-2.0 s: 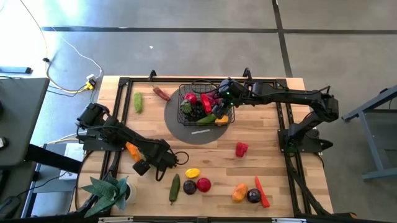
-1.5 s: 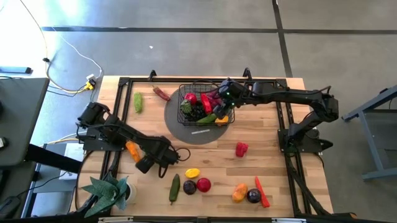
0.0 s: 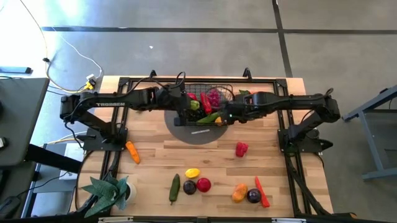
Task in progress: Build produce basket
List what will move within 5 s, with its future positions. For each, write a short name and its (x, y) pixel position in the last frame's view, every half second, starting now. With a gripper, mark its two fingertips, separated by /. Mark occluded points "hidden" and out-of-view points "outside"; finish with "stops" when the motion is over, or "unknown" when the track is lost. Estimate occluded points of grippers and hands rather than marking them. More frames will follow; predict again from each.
green chayote: (194, 105) (201, 112) (207, 117) stops
red bell pepper: (241, 149) (241, 149) (241, 149) (241, 149) (241, 149) (241, 149) hidden hidden (234, 134) (233, 121) (224, 102)
robot's left gripper: (194, 101)/(194, 110) (199, 98)/(200, 110) (198, 94)/(199, 107) (198, 94)/(199, 107) (198, 95)/(199, 107) (198, 95)/(199, 107) (198, 95)/(199, 107) (198, 94)/(199, 107) (193, 87)/(196, 99) (180, 77)/(186, 89) (169, 75)/(178, 83)
robot's right gripper: (229, 119)/(241, 117) (232, 134)/(244, 134) (236, 145)/(248, 145) (238, 151)/(250, 153) (237, 151)/(248, 153) (233, 150)/(245, 152) (235, 150)/(246, 153) (235, 150)/(242, 152) (232, 143)/(240, 144) (232, 126)/(240, 126) (223, 106)/(229, 103)

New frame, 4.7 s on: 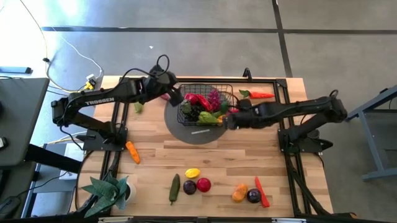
red bell pepper: (232, 112) (218, 95) (216, 94) (218, 104) (222, 115) stops
robot's left gripper: (175, 76)/(182, 86) (166, 77)/(175, 82) (147, 89)/(158, 91) (137, 102)/(149, 102) (135, 106)/(146, 104) (134, 106)/(145, 103) (135, 109)/(145, 106) (137, 107)/(141, 106) (141, 107)/(145, 108) (152, 101)/(156, 101) (168, 91)/(171, 93)
robot's right gripper: (230, 119)/(238, 117) (219, 100)/(225, 95) (217, 99)/(221, 92) (215, 101)/(220, 91) (216, 101)/(220, 91) (216, 101)/(220, 91) (216, 101)/(220, 91) (216, 102)/(220, 92) (219, 104)/(224, 96) (219, 114)/(225, 106) (216, 123)/(223, 116)

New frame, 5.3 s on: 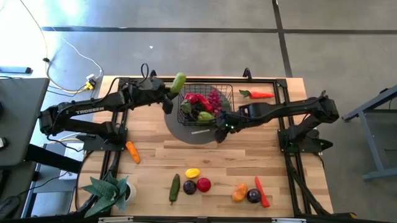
light green bitter gourd: (177, 84) (187, 89) (198, 97) (206, 107) stops
orange-red chili pepper: (262, 193) (262, 193) (262, 193) (262, 193) (262, 193) (262, 193) (262, 193) (262, 191) (265, 182) (262, 164) (245, 138)
robot's left gripper: (175, 90)/(178, 93) (184, 92)/(186, 96) (191, 95)/(194, 102) (193, 89)/(196, 96) (193, 87)/(196, 95) (193, 83)/(196, 92) (189, 85)/(192, 93) (187, 86)/(191, 95) (187, 86)/(190, 95) (187, 86)/(190, 95) (183, 89)/(186, 99)
robot's right gripper: (215, 133)/(223, 126) (222, 150)/(232, 146) (234, 167)/(244, 163) (250, 183)/(261, 179) (253, 184)/(264, 180) (254, 183)/(265, 181) (254, 185)/(262, 183) (259, 182)/(260, 182) (262, 174)/(263, 174) (264, 152)/(264, 152) (249, 127)/(249, 127)

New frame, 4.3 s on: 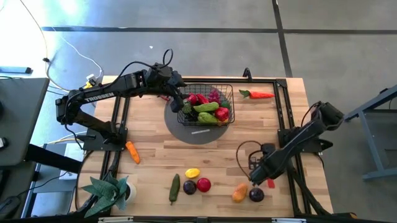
orange-red chili pepper: (268, 174) (252, 148) (236, 123) (228, 100) (226, 95) (223, 98) stops
robot's left gripper: (187, 86)/(190, 95) (185, 88)/(188, 97) (180, 93)/(183, 101) (180, 101)/(183, 110) (180, 115)/(184, 122) (177, 133)/(182, 139) (171, 146)/(178, 150) (169, 162)/(177, 166) (169, 178)/(177, 182) (169, 186)/(178, 190) (171, 187)/(177, 190)
robot's right gripper: (268, 163)/(268, 163) (254, 135)/(254, 135) (238, 114)/(238, 114) (228, 86)/(228, 86) (224, 86)/(226, 86) (220, 88)/(225, 87) (220, 89)/(225, 87) stops

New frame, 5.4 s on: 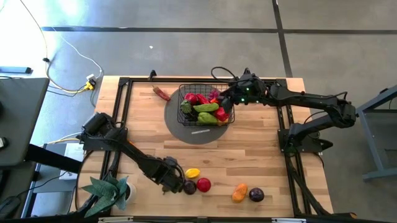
dark green cucumber: (168, 180) (175, 152) (185, 123) (191, 105) (194, 96) (195, 101) stops
robot's left gripper: (169, 180)/(172, 182) (178, 153)/(181, 155) (182, 124)/(184, 127) (190, 104)/(192, 107) (195, 91)/(197, 94) (197, 89)/(200, 95) (197, 88)/(201, 95) (195, 87)/(199, 94) (194, 91)/(197, 99) stops
robot's right gripper: (216, 99)/(219, 95) (213, 107)/(218, 100) (211, 117)/(216, 108) (212, 134)/(214, 123) (214, 150)/(216, 139) (219, 164)/(224, 159) (227, 176)/(238, 177) (232, 191)/(245, 194) (232, 195)/(246, 197) (232, 194)/(245, 196) (229, 190)/(241, 192)

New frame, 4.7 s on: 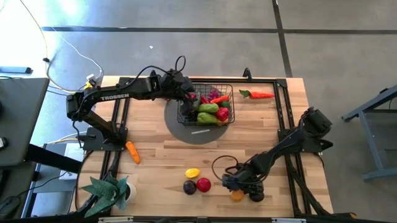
orange mango: (238, 192) (234, 189) (225, 172) (217, 140) (213, 111) (214, 97) (210, 97) (206, 97) stops
robot's left gripper: (195, 91)/(197, 99) (195, 91)/(197, 99) (195, 91)/(197, 99) (189, 97)/(191, 105) (189, 111)/(191, 119) (189, 128)/(191, 136) (188, 137)/(191, 146) (189, 147)/(191, 158) (189, 161)/(190, 173) (192, 165)/(193, 176) (192, 167)/(194, 178)
robot's right gripper: (230, 192)/(243, 194) (229, 188)/(237, 190) (219, 171)/(225, 172) (210, 141)/(216, 141) (211, 108)/(215, 106) (212, 98)/(218, 95) (214, 93)/(222, 89) stops

